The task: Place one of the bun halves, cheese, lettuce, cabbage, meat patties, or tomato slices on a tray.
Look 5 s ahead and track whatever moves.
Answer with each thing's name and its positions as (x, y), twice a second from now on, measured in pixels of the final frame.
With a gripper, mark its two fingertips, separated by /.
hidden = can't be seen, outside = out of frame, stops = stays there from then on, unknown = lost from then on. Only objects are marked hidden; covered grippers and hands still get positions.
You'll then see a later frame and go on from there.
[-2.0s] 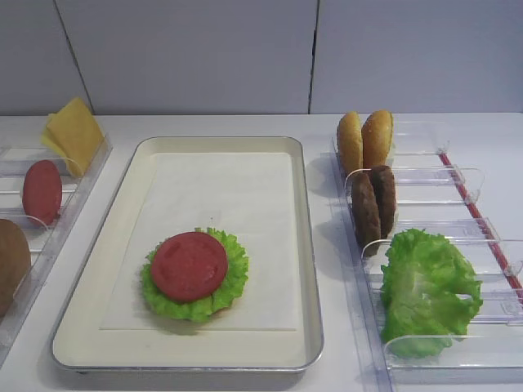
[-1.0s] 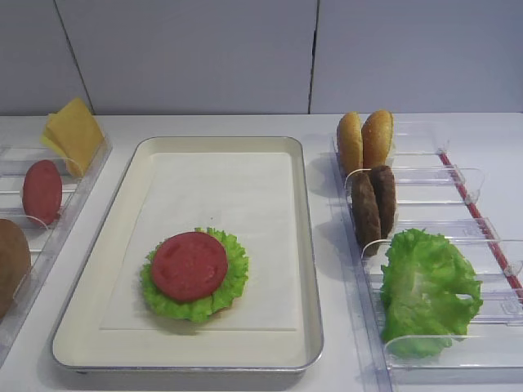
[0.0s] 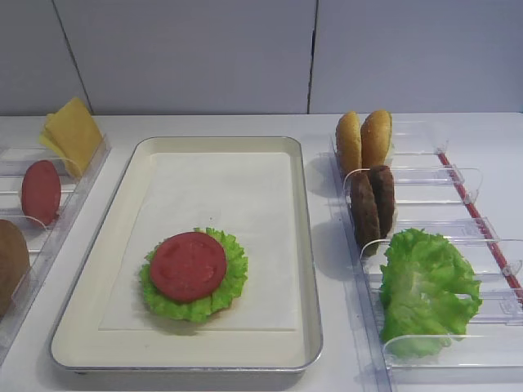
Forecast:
brown meat patty: (365, 213) (365, 213) (365, 213) (365, 213) (365, 213) (365, 213) (367, 211) (371, 205) (374, 159) (306, 143) (250, 168)
robot's right gripper: outside (479, 117)/outside (342, 157)/(403, 148) (322, 187)/(372, 180) (327, 190)/(374, 182) (331, 198)/(365, 192) (355, 192)/(369, 189) (357, 184)/(371, 182) (370, 128)/(386, 127) (305, 114)/(322, 113) (214, 159)/(230, 159)

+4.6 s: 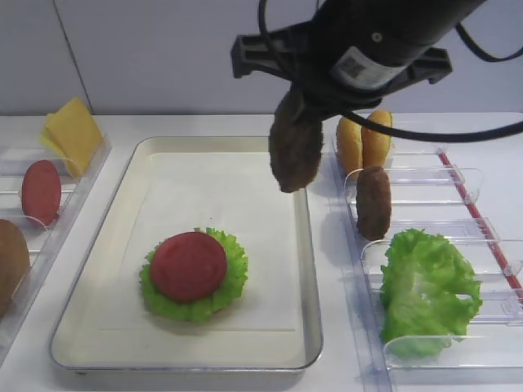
brown meat patty: (296, 142) (244, 171) (192, 200) (164, 222) (168, 235) (173, 251) (184, 251) (189, 256) (194, 261) stops
robot's right gripper: (291, 109)/(307, 109) (201, 167)/(217, 168) (153, 172)/(167, 175) (165, 198)/(176, 201) (169, 200)/(179, 204) (179, 224)/(188, 228) (193, 226)/(202, 229) (196, 229)/(212, 234) (194, 232)/(233, 239) (217, 193)/(258, 187) (311, 146)/(355, 124)

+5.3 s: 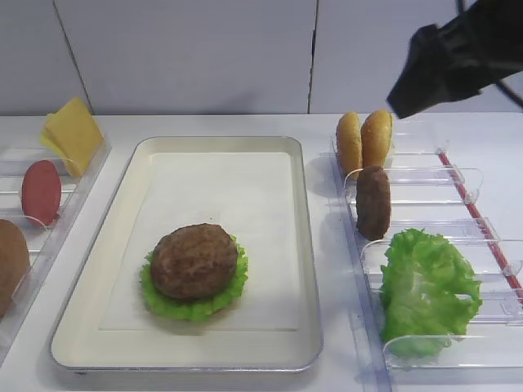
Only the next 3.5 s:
robot's right gripper: (406, 103)/(460, 81) outside outside outside stops

